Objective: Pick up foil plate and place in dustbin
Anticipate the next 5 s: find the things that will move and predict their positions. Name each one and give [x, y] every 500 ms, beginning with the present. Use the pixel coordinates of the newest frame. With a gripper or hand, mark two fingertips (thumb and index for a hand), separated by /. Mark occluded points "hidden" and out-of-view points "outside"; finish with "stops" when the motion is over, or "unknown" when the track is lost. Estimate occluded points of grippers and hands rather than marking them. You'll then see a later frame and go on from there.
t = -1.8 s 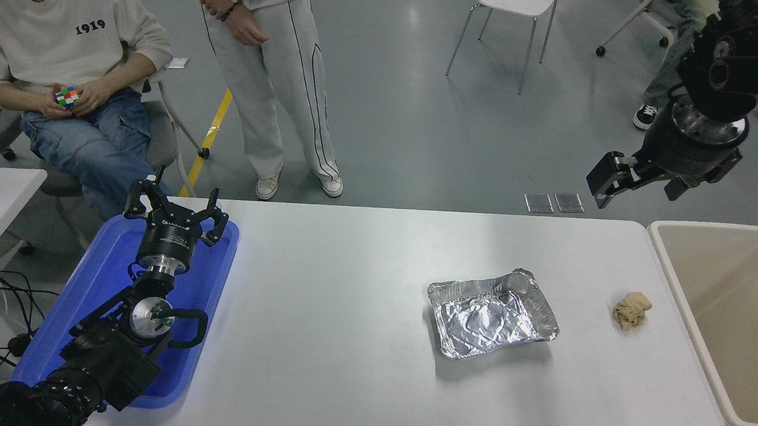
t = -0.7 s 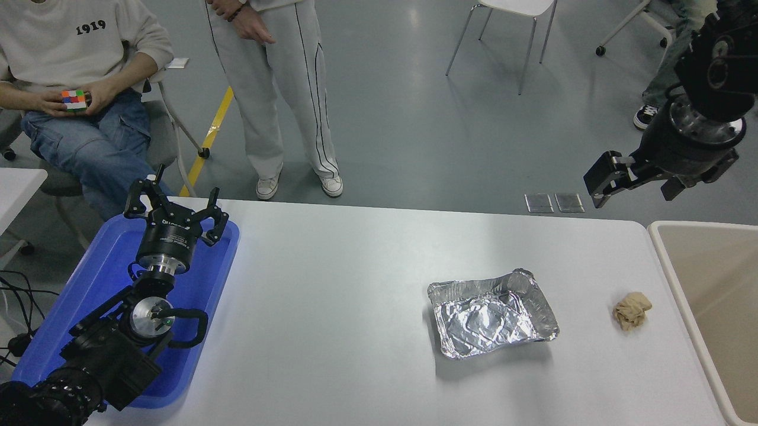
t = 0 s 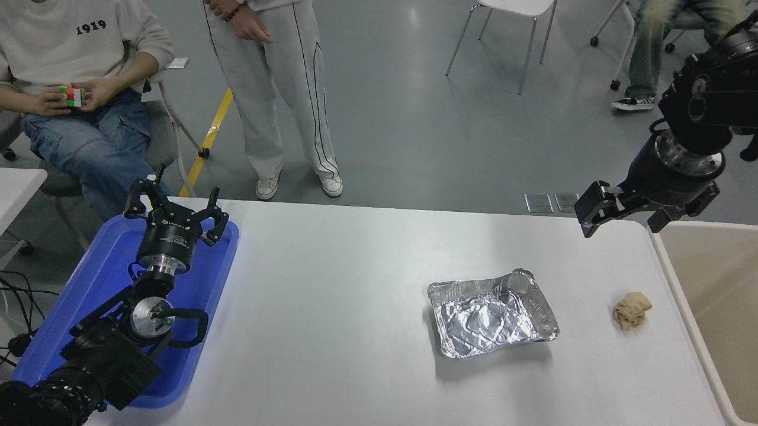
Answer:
foil tray: [493, 314] [493, 314] [493, 314] [493, 314] [493, 314] [488, 313] [485, 313] [507, 309] [538, 293] [564, 262] [585, 202]
robot's right gripper: [591, 229]/[654, 225] [576, 256]/[635, 257] [545, 264]/[595, 267] [526, 294]/[572, 294] [519, 304]/[558, 303] [533, 309]/[533, 309] [529, 312]/[529, 312] [558, 302]/[558, 302] [601, 290]/[601, 290] [624, 248]/[624, 248] [649, 177]/[649, 177]

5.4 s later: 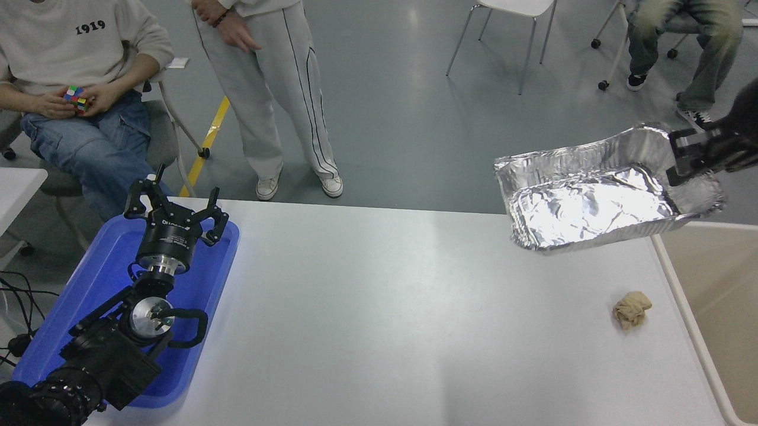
foil tray: [608, 191] [687, 220] [750, 264] [754, 287] [750, 286] [747, 278] [745, 285] [741, 316] hidden hidden hidden
standing person's left hand: [249, 31]/[261, 49] [251, 30]/[263, 49] [258, 29]/[268, 44] [281, 29]/[280, 39] [300, 29]/[294, 37] [308, 30]/[302, 37] [291, 30]/[285, 38] [281, 31]/[276, 39] stops
robot's right gripper: [668, 173]/[668, 173] outside outside outside outside outside outside outside outside outside [723, 278]/outside

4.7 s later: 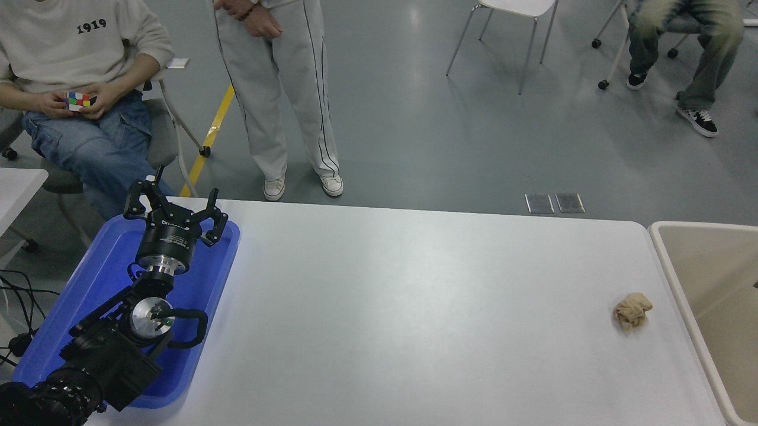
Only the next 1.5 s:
standing person's left hand: [282, 31]/[276, 39] [276, 31]/[270, 39] [266, 31]/[260, 39] [269, 31]/[262, 39]
robot's right gripper: outside [696, 269]/[756, 291] [649, 254]/[711, 265] [622, 225]/[689, 221]

